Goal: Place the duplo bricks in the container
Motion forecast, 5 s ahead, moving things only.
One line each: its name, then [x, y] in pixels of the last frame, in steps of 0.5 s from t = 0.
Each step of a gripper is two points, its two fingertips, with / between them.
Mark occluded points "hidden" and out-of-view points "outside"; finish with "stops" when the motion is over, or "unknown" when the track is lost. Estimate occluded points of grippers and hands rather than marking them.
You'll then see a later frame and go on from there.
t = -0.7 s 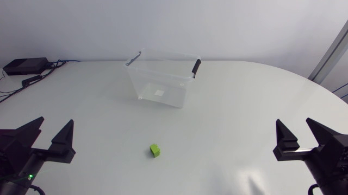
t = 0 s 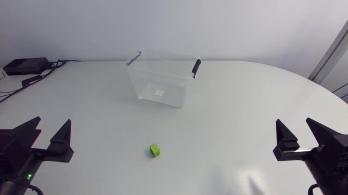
green duplo brick: [155, 151] [155, 151] [155, 151] [155, 151] [155, 151] hidden hidden hidden [162, 78] [164, 94] [164, 94]
robot's left gripper: [43, 120]/[75, 123] [37, 114]/[70, 117] [86, 101]/[111, 114] [129, 135]/[144, 156] [144, 143]/[155, 165] [148, 142]/[159, 160] [153, 146]/[158, 153] [151, 72]/[157, 77] [151, 58]/[166, 65] [96, 28]/[123, 39] [31, 33]/[74, 47]

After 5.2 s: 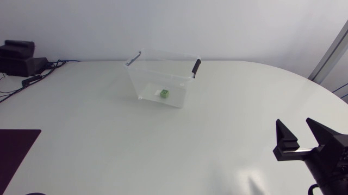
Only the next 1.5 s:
robot's left gripper: outside/[42, 50] [31, 83]/[72, 94] [66, 109]/[98, 124] [51, 115]/[83, 122]

